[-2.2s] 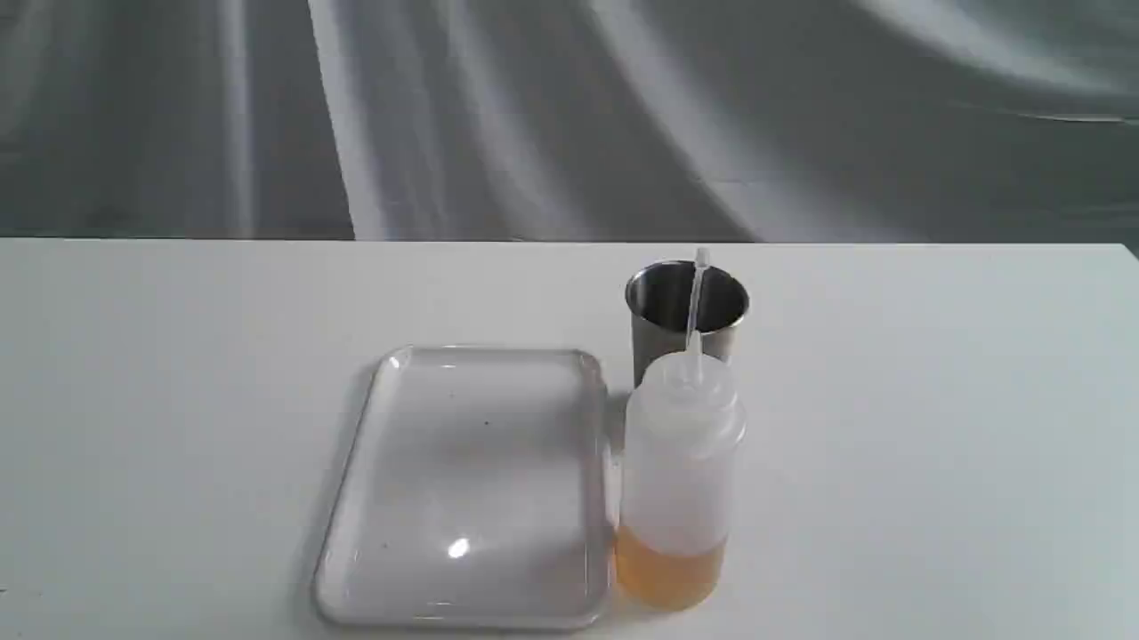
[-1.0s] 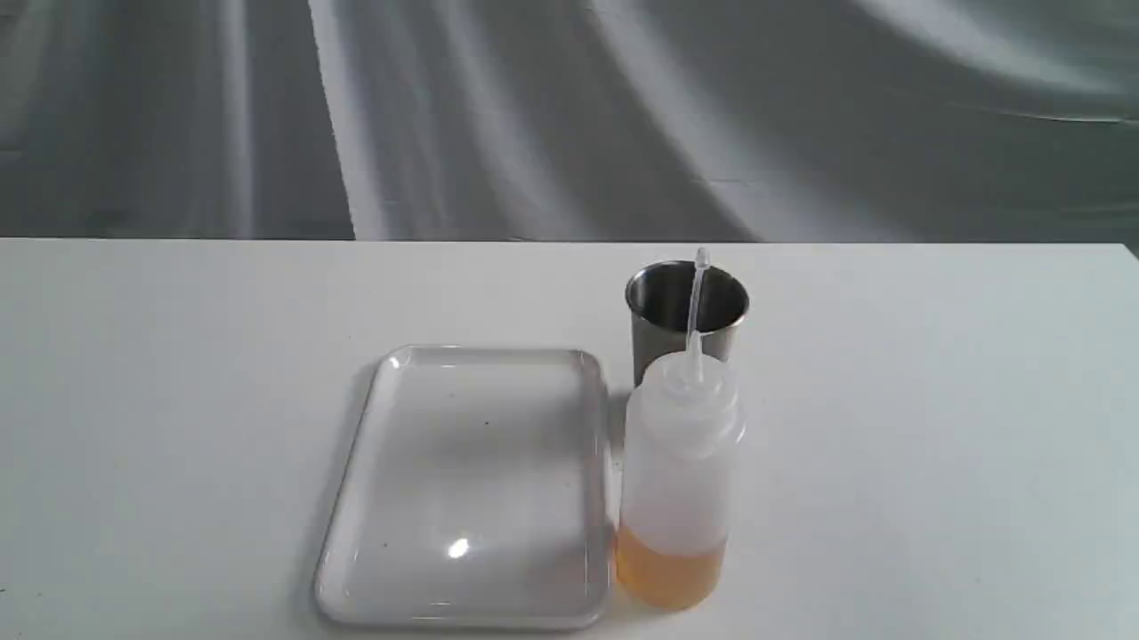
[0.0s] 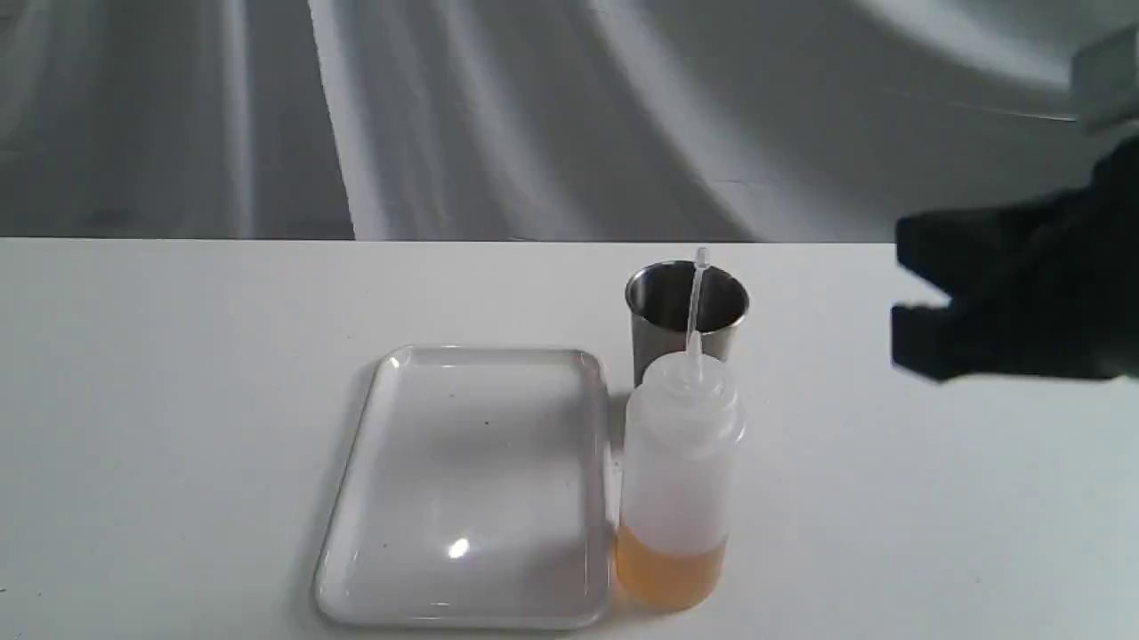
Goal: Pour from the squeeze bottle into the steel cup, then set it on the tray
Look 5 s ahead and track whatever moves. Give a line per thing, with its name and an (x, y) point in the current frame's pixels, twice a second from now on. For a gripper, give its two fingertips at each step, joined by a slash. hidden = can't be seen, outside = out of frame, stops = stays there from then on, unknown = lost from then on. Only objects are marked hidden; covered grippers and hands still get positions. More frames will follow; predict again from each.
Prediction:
translucent squeeze bottle: (678, 473) (678, 473) (678, 473) (678, 473) (678, 473) (678, 473) (678, 473) (678, 473) (678, 474) (678, 475) (766, 464)
robot's right gripper: (932, 211)/(932, 211) (853, 489)/(853, 489) (798, 540)/(798, 540) (775, 550)/(776, 549) (708, 590)/(838, 513) (677, 547)/(811, 473) (631, 530)/(758, 464) (609, 504)/(733, 446) (622, 490)/(708, 462) (622, 489)/(708, 462) (703, 494)/(794, 451)

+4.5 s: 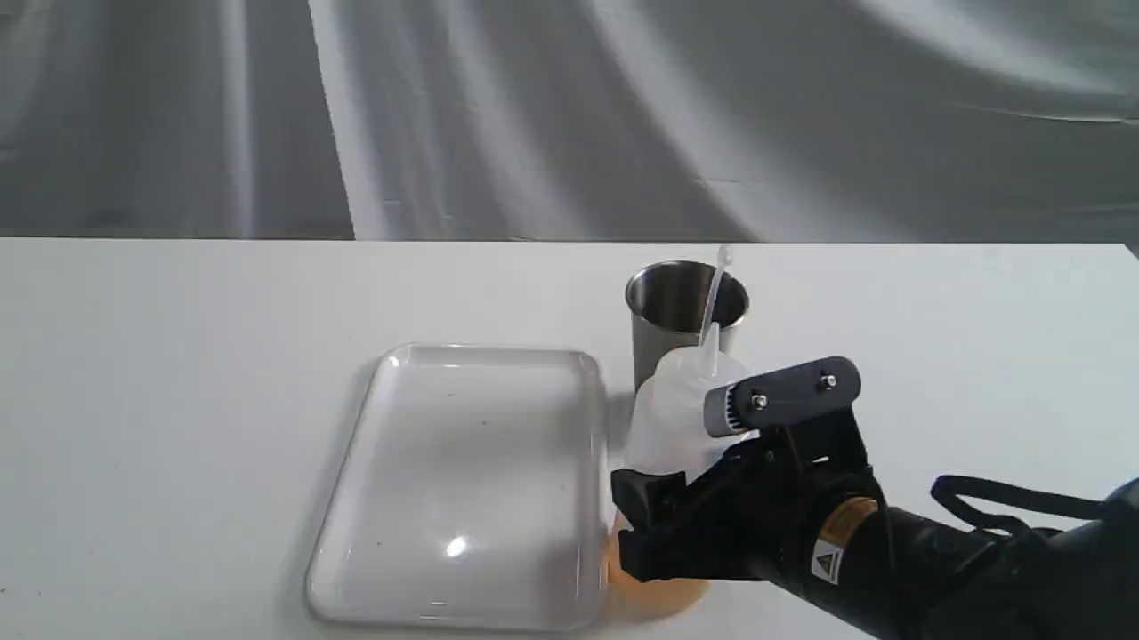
translucent squeeze bottle: (678, 475) (766, 464) (821, 398) (868, 318) (916, 238) (924, 228) (911, 239) (885, 236) (876, 219) (878, 200) (870, 186)
robot's right gripper: (622, 489)/(708, 462) (703, 494)/(794, 451) (828, 403)/(922, 359) (968, 182)/(1068, 107) (912, 241)/(983, 158) (882, 275)/(938, 191) (898, 262)/(944, 172) (854, 308)/(874, 220) (871, 265)/(885, 174) (878, 248)/(885, 156) (852, 237)/(849, 145)

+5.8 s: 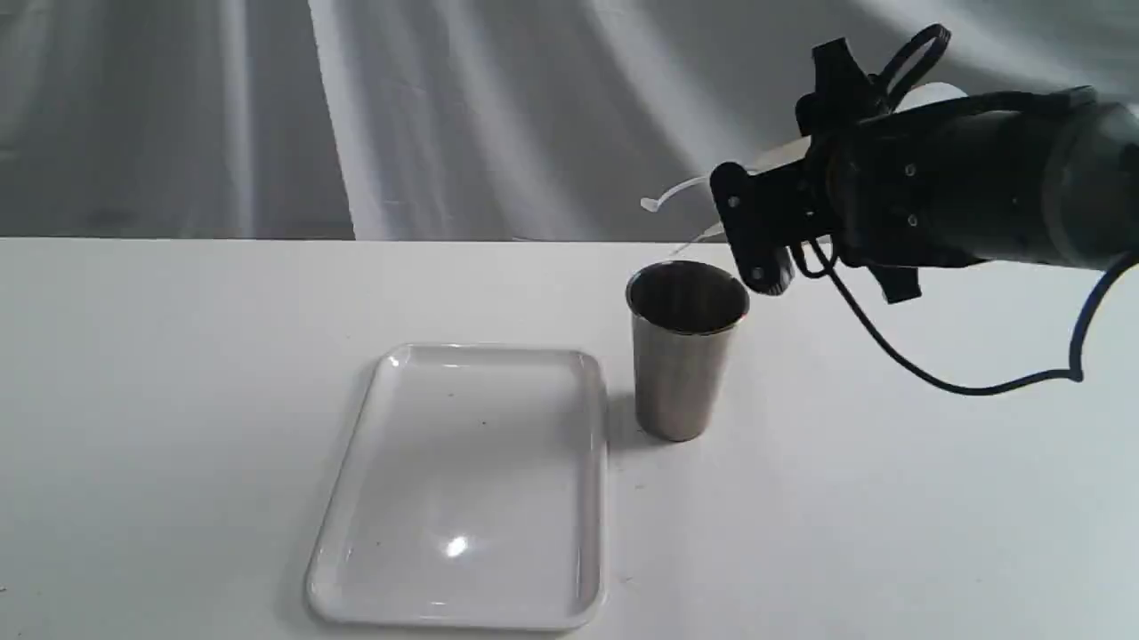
translucent squeeze bottle: (858, 164) (866, 141) (871, 124) (872, 117) (869, 117) (865, 117) (865, 117) (865, 121) (874, 139) (883, 158) (881, 157)
robot's right gripper: (863, 209)/(836, 121) (875, 190)/(839, 105) (876, 173)/(834, 91) (876, 164)/(831, 84) (871, 165)/(825, 86) (872, 163)/(820, 88) (874, 161)/(820, 87) (866, 165)/(827, 83) (846, 180)/(853, 85) (840, 179)/(906, 103) (828, 160)/(922, 124)

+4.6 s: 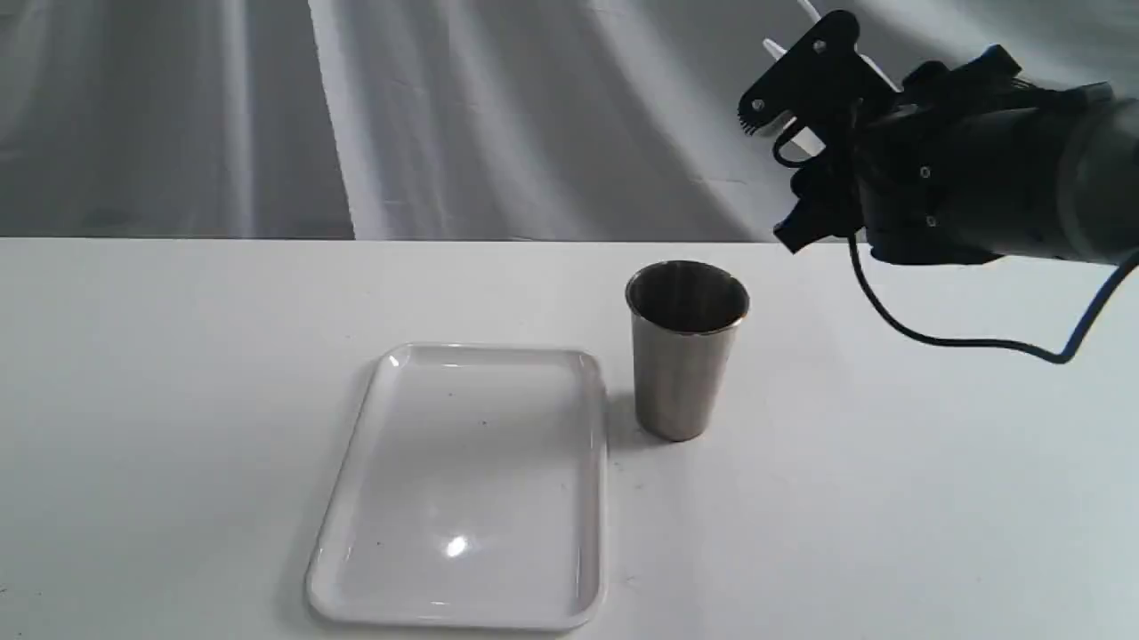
translucent squeeze bottle: (885, 162) (881, 156) (872, 148) (844, 131) (815, 114) (675, 107) (526, 132) (454, 277) (428, 343) (442, 365) (454, 375)
robot's right gripper: (837, 174)/(914, 108) (827, 159)/(922, 126) (803, 154)/(900, 140) (786, 148)/(881, 134) (772, 97)/(870, 82) (589, 98)/(675, 75) (466, 151)/(548, 115) (404, 303)/(481, 265) (381, 373)/(457, 329) (398, 389)/(473, 345) (410, 397)/(485, 354)

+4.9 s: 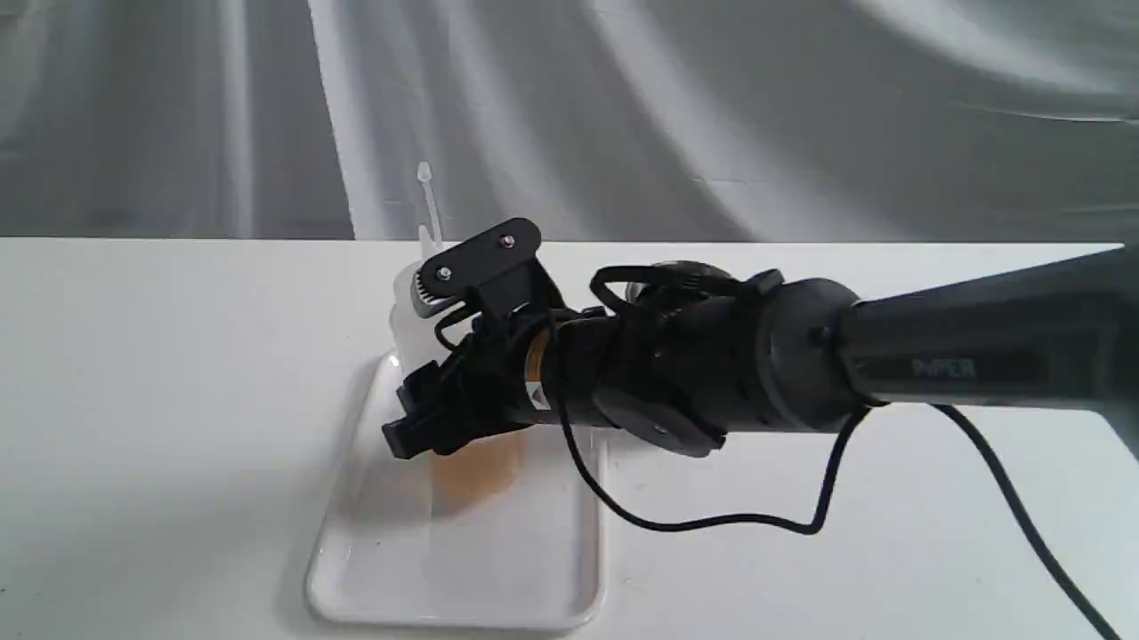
robot's right gripper: (409, 397)/(484, 354) (411, 399)/(486, 355) (418, 405)/(493, 362) (418, 405)/(493, 362) (399, 419)/(514, 352) (398, 266)/(533, 205) (491, 184)/(657, 116) (764, 129)/(829, 100) (843, 158)/(843, 158) outside outside

